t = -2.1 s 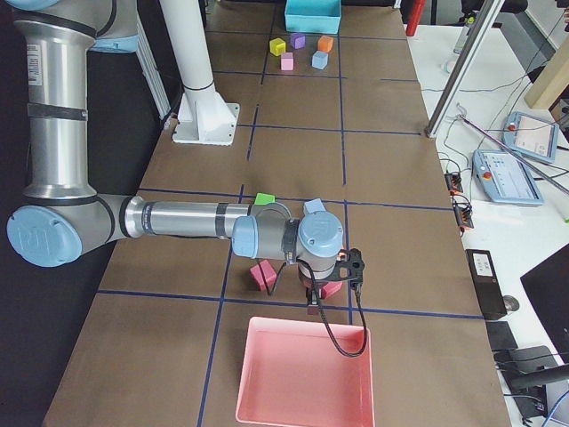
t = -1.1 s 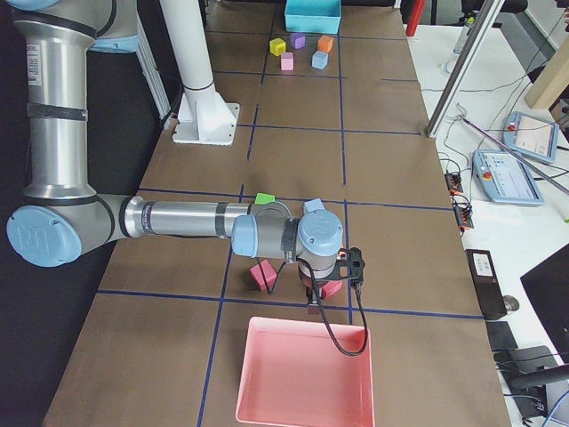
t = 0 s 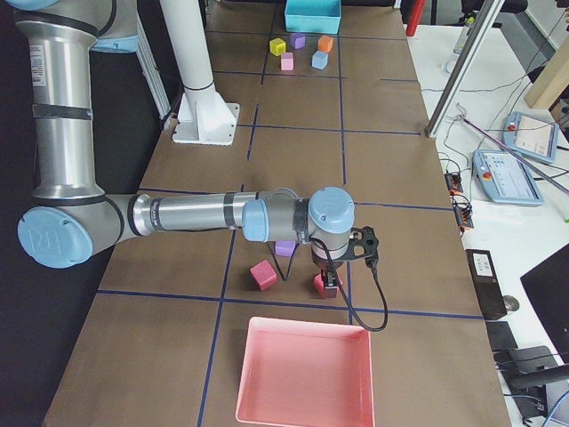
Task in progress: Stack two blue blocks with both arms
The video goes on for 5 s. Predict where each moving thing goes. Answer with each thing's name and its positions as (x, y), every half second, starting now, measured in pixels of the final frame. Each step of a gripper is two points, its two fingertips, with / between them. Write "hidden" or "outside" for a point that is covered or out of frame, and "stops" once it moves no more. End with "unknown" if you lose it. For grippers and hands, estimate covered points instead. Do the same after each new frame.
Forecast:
light blue block: hidden hidden (315, 212) (315, 212) (315, 212) (315, 212) (321, 197) (329, 180) (331, 162) (325, 143) (320, 123)
robot's right gripper: (325, 259)/(328, 292) (328, 221)/(335, 251) (326, 183)/(331, 207) (316, 187)/(323, 207) (312, 198)/(320, 217) (309, 203)/(317, 221) (312, 206)/(317, 219) (319, 194)/(325, 206) (328, 152)/(332, 163) (324, 122)/(324, 131) (319, 116)/(318, 124)

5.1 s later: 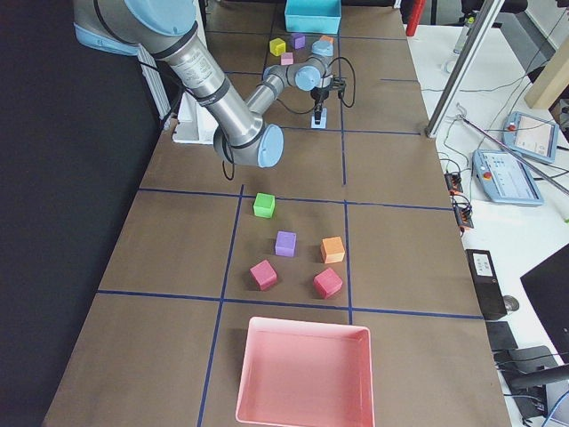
robot's left gripper: outside outside outside outside outside outside (328, 17)/(321, 24) (326, 43)/(321, 50) (322, 50)/(316, 58) (319, 57)/(312, 64) (319, 59)/(314, 64)
robot's right gripper: (318, 116)/(317, 124) (317, 118)/(316, 126) (316, 116)/(315, 128) (318, 112)/(316, 125) (320, 96)/(317, 109) (328, 95)/(325, 109) (337, 119)/(339, 135) (341, 131)/(346, 148) (341, 135)/(346, 152) stops

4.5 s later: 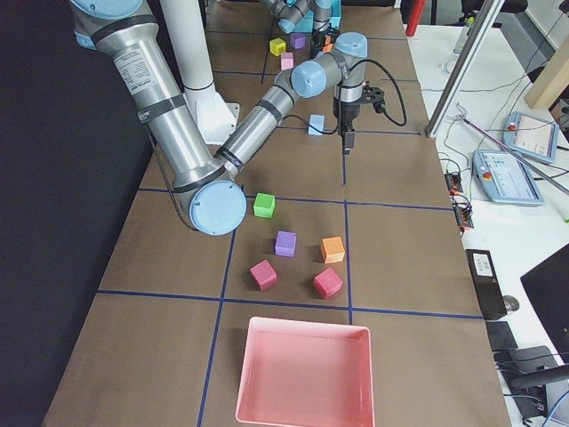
light blue block: hidden hidden hidden hidden (327, 82) (320, 106) (319, 109) (319, 111) stops
robot's left gripper: (319, 57)/(312, 65) (319, 59)/(315, 64) (323, 46)/(320, 52) (328, 54)/(326, 60) (323, 84)/(322, 90) (316, 104)/(315, 111) (316, 107)/(315, 114) (316, 108)/(315, 115) stops
robot's right gripper: (341, 136)/(346, 154) (341, 135)/(346, 153) (337, 142)/(341, 161) (332, 181)/(338, 204) (327, 219)/(331, 246) (326, 230)/(329, 259) stops

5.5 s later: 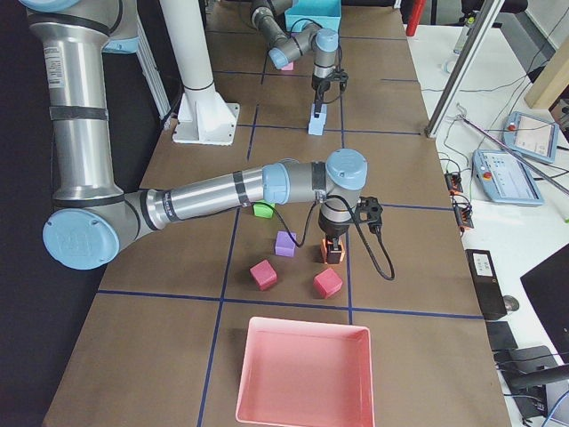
robot's left gripper: (318, 105)/(317, 117) (317, 82)/(316, 94) (321, 53)/(319, 64) (331, 20)/(328, 30) outside outside outside stops
robot's right gripper: (327, 231)/(330, 260) (326, 234)/(329, 263) (321, 255)/(325, 285) (311, 268)/(313, 300) (309, 269)/(310, 301) stops

